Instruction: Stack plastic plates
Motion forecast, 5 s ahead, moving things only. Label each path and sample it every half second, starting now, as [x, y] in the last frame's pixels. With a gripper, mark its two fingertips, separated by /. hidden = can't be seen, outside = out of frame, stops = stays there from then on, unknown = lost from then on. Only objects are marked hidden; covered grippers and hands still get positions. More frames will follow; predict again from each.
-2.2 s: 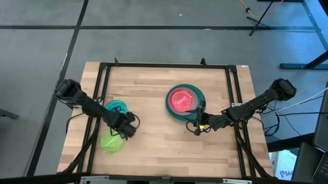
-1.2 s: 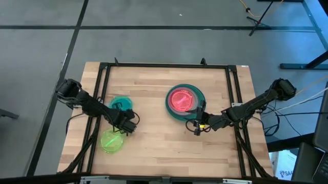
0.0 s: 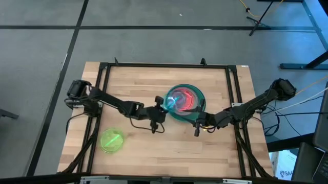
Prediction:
translucent lime green plate: [112, 141] [112, 141] [112, 141] [112, 141] [112, 141] [114, 135] [121, 127] [140, 119] [161, 110] [177, 101] [180, 100]
robot's left gripper: [168, 111]/[168, 111] [175, 109]/[175, 109] [171, 111]/[170, 115] [143, 138]/[143, 142] [122, 144]/[123, 148] [122, 143]/[123, 146] [121, 140]/[121, 140] [136, 129]/[136, 129] [159, 119]/[159, 119] [172, 107]/[172, 107] [172, 103]/[171, 106]

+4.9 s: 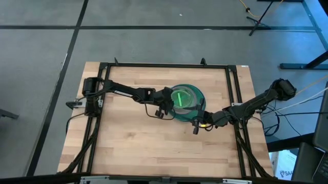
robot's left gripper: [173, 103]/[172, 106] [166, 101]/[165, 104] [145, 101]/[145, 105] [137, 104]/[137, 105] [135, 105]/[135, 105] [131, 104]/[131, 104] [129, 102]/[129, 102] stops
robot's right gripper: [182, 116]/[183, 109] [181, 115]/[183, 107] [178, 108]/[180, 101] [182, 107]/[183, 105] [187, 103]/[187, 102] [188, 98]/[188, 98] [189, 96]/[189, 96] [195, 97]/[195, 97] [200, 94]/[200, 94] [207, 94]/[207, 94] [207, 98]/[207, 98]

